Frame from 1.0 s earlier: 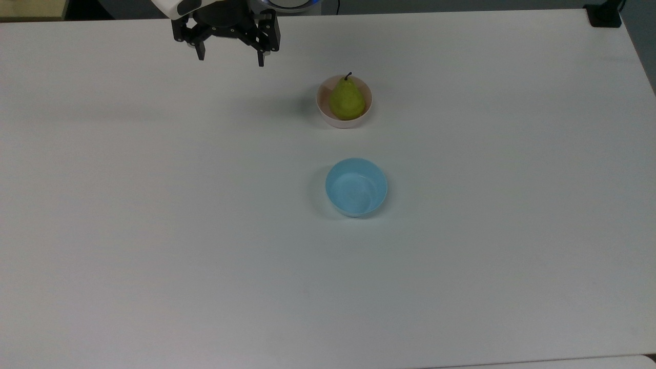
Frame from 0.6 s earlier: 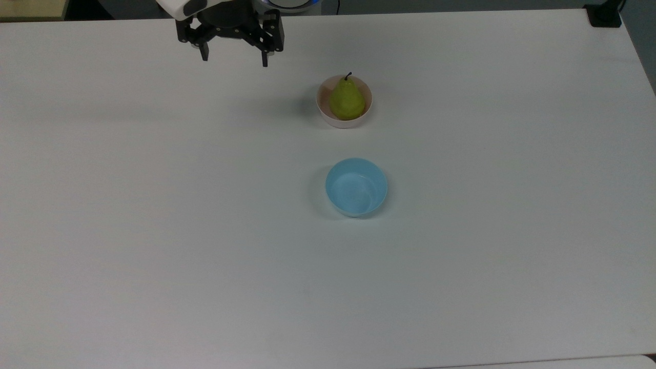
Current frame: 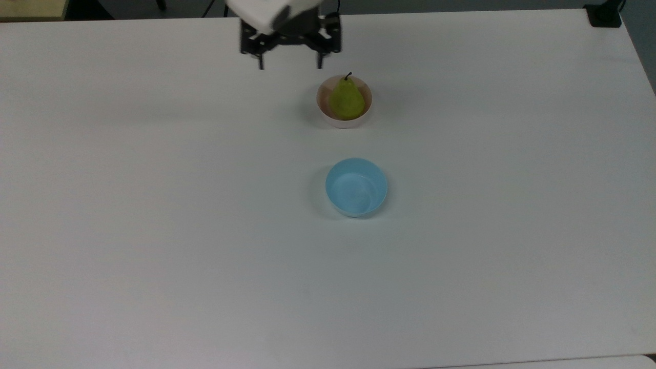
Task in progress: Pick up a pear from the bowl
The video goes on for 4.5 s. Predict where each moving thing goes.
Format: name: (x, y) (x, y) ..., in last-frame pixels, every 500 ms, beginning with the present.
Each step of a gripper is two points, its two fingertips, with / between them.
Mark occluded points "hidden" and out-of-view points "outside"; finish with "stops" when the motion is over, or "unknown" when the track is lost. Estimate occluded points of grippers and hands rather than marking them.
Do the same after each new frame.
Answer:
green pear: (347, 99) (347, 99) (347, 99) (351, 100) (353, 100) (342, 87) (277, 95) (254, 129) (251, 145) (250, 145)
gripper: (266, 65)/(318, 64) (314, 88)/(358, 80) (326, 95)/(366, 85) (339, 100)/(372, 90) (342, 100)/(367, 93) (331, 87)/(359, 80) (257, 84)/(289, 79) (233, 127)/(262, 124) (228, 137)/(271, 132) (211, 106)/(261, 106)

